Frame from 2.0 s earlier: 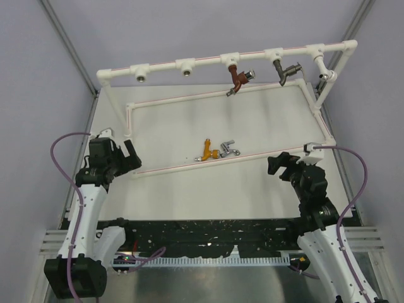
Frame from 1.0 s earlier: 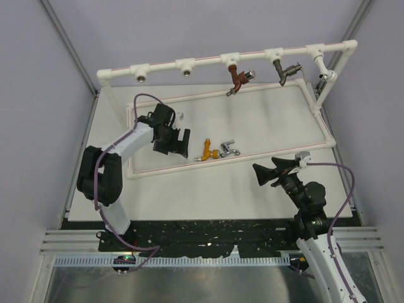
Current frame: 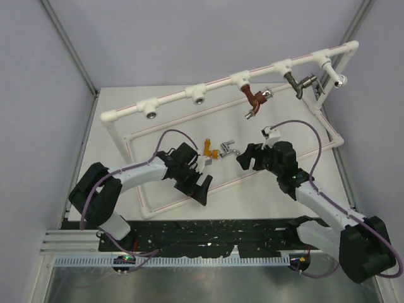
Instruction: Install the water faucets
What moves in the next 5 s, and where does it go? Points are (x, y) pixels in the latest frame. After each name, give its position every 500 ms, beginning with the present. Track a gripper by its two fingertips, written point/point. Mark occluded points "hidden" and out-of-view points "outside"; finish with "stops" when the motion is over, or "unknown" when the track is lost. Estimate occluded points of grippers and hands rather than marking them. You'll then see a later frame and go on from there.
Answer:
chrome faucet: (229, 149) (229, 149) (227, 156) (225, 159) (224, 159) (226, 160) (223, 158) (217, 158) (216, 158) (215, 158) (203, 156)
robot's left gripper: (190, 193)/(205, 202) (183, 184)/(201, 192) (178, 181)/(198, 188) (177, 177)/(197, 183) (175, 174)/(196, 177) (175, 172)/(195, 174) (186, 165)/(202, 169) (200, 166)/(210, 168) (207, 166)/(213, 167) (210, 165)/(211, 166) (195, 160)/(197, 161)
robot's right gripper: (238, 158)/(253, 155) (235, 151)/(247, 150) (230, 155)/(240, 153) (232, 161)/(244, 159) (226, 167)/(235, 165) (231, 165)/(235, 164) (229, 162)/(233, 161) (222, 167)/(226, 164) (221, 166)/(225, 164) (220, 167)/(225, 164) (215, 173)/(232, 160)

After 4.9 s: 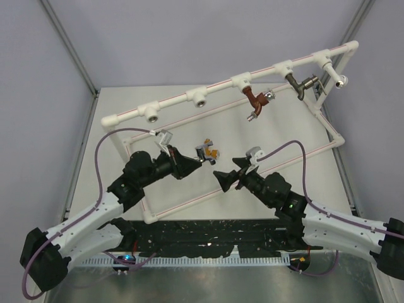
chrome faucet: (203, 155) (201, 163) (204, 170) (206, 174) (206, 175) (206, 176) (213, 166) (218, 156) (221, 148) (221, 144) (216, 138)
robot's left gripper: (197, 160)/(199, 161) (192, 168)/(194, 171) (196, 173)/(196, 177) (196, 177)/(196, 181) (197, 179)/(197, 183) (197, 180)/(197, 184) (176, 153)/(187, 176) (101, 152)/(131, 152) (92, 147)/(118, 139) (108, 137)/(119, 134) (111, 147)/(117, 146)
robot's right gripper: (214, 171)/(232, 159) (215, 184)/(227, 164) (203, 187)/(209, 166) (201, 186)/(204, 173) (201, 186)/(202, 176) (199, 186)/(199, 180) (205, 178)/(207, 172) (216, 160)/(220, 155) (219, 153)/(223, 147) (219, 147)/(224, 142) (219, 138)/(223, 133)

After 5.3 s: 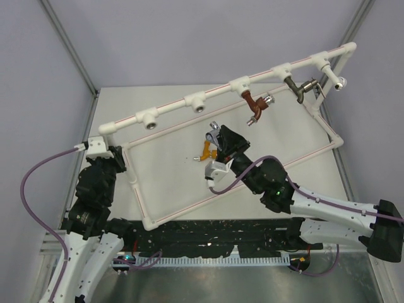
chrome faucet: (213, 134) (207, 130) (204, 127) (201, 125) (199, 123) (199, 121) (199, 118) (199, 116) (200, 114) (206, 111) (212, 112)
robot's right gripper: (218, 130)/(221, 126) (212, 126)/(213, 123) (203, 120)/(203, 118) (205, 116)/(205, 113) (206, 115)/(206, 112) (207, 114)/(206, 110) (208, 112)/(208, 108) (206, 113)/(208, 108) (204, 115)/(209, 109) (202, 117)/(208, 113) (201, 115)/(205, 115)

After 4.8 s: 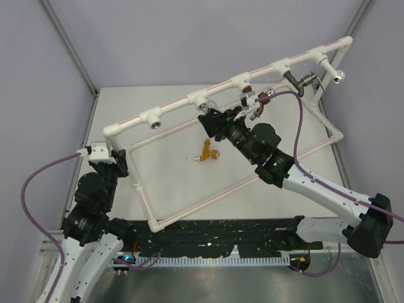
chrome faucet: (211, 110) (214, 114) (215, 117) stops
robot's right gripper: (201, 115)/(206, 114) (200, 113)/(214, 114) (215, 120)/(232, 114) (225, 116)/(247, 101) (208, 115)/(226, 107) (208, 111)/(214, 112) (213, 109)/(215, 114) (219, 106)/(227, 114) (226, 120)/(249, 102) (216, 140)/(223, 114) (210, 124)/(211, 108)

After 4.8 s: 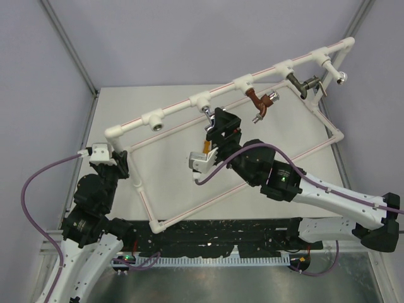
chrome faucet: (215, 118) (215, 118) (215, 118) (210, 119) (208, 123) (208, 123) (208, 122) (208, 122) (208, 122) (207, 122) (206, 118)
robot's right gripper: (213, 129)/(215, 109) (209, 118)/(209, 107) (206, 115)/(208, 110) (202, 114)/(208, 111) (209, 113)/(210, 115) (220, 112)/(224, 117) (222, 123)/(245, 108) (219, 138)/(226, 113) (213, 127)/(213, 111) (211, 116)/(211, 112) (208, 117)/(214, 111)

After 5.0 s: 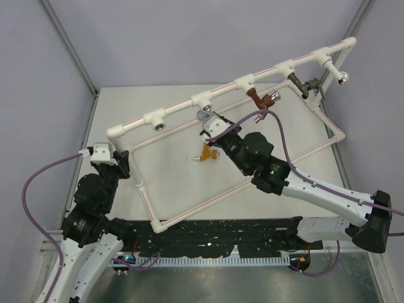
chrome faucet: (206, 117) (219, 115) (220, 115) (220, 116) (219, 114) (219, 115) (217, 118) (214, 121) stops
robot's right gripper: (208, 117)/(214, 111) (210, 114)/(212, 115) (214, 123)/(226, 122) (232, 121)/(256, 101) (213, 132)/(217, 107) (218, 120)/(215, 101) (214, 115)/(214, 109) (209, 116)/(216, 111) (212, 115)/(215, 116) (227, 106)/(241, 103) (226, 122)/(245, 94)

